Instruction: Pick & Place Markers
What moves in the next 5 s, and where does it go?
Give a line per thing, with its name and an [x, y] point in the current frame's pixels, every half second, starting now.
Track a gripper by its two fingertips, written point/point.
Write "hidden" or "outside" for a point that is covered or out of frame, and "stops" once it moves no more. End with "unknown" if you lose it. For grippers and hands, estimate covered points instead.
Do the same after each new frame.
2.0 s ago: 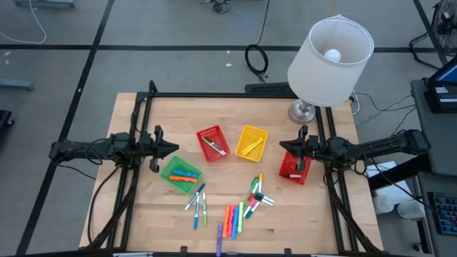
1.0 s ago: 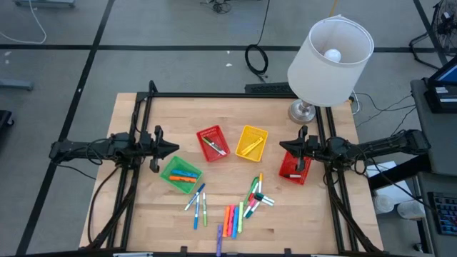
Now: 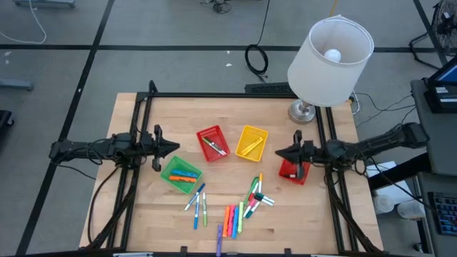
robot's right gripper: [276, 152]/[276, 152] [260, 183]/[260, 183] [263, 193]/[263, 193] [263, 201]/[264, 195] [262, 199]/[264, 192] [268, 196]/[269, 189] [268, 198]/[268, 194] [269, 196]/[269, 194] [272, 190]/[272, 189] [294, 171]/[294, 170] [295, 173]/[295, 172]

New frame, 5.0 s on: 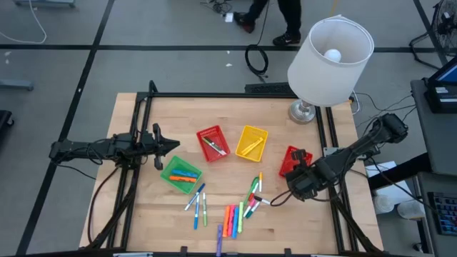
robot's right gripper: [295, 173]/[295, 172] [295, 170]/[295, 169] [295, 170]/[294, 166] [288, 161]/[288, 158] [294, 160]/[294, 160] [294, 155]/[294, 155] [292, 159]/[292, 159] [289, 161]/[289, 161] stops

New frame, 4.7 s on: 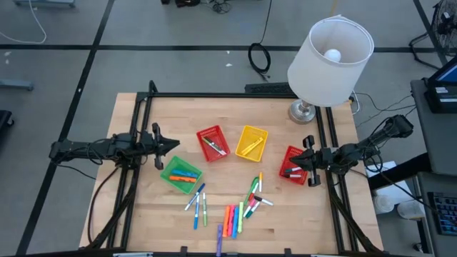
robot's left gripper: [180, 141]/[180, 143] [179, 142]/[180, 143] [180, 142]/[180, 143] [186, 143]/[186, 144] [193, 147]/[193, 149] [203, 169]/[203, 171] [221, 218]/[221, 220] [226, 234]/[225, 235] [229, 231]/[223, 236] [232, 235]/[219, 241] [227, 239]/[215, 243]

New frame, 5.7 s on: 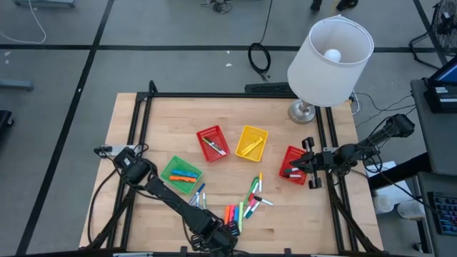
purple marker: hidden hidden hidden hidden hidden [191, 198] [187, 180] [184, 168] [184, 170] stops
robot's left gripper: [226, 239]/[215, 243] [222, 239]/[211, 242] [222, 240]/[211, 244] [218, 241]/[215, 242] [210, 233]/[208, 235] [205, 208]/[203, 211] [192, 168]/[191, 172] [190, 165]/[191, 168] [187, 167]/[187, 170] [187, 170]/[188, 173] [189, 171]/[189, 174]

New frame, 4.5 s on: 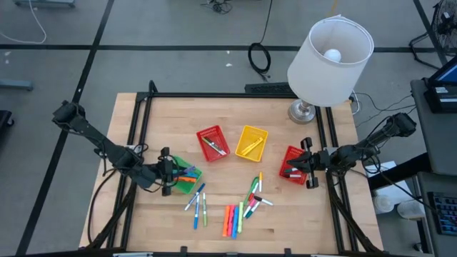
robot's left gripper: [187, 170]/[188, 173] [189, 171]/[189, 174] [181, 168]/[180, 171] [180, 171]/[180, 173] [180, 169]/[180, 173] [186, 171]/[184, 177] [187, 179]/[186, 180] [177, 157]/[177, 157] [175, 155]/[175, 155] [176, 158]/[176, 158] [177, 159]/[177, 160]

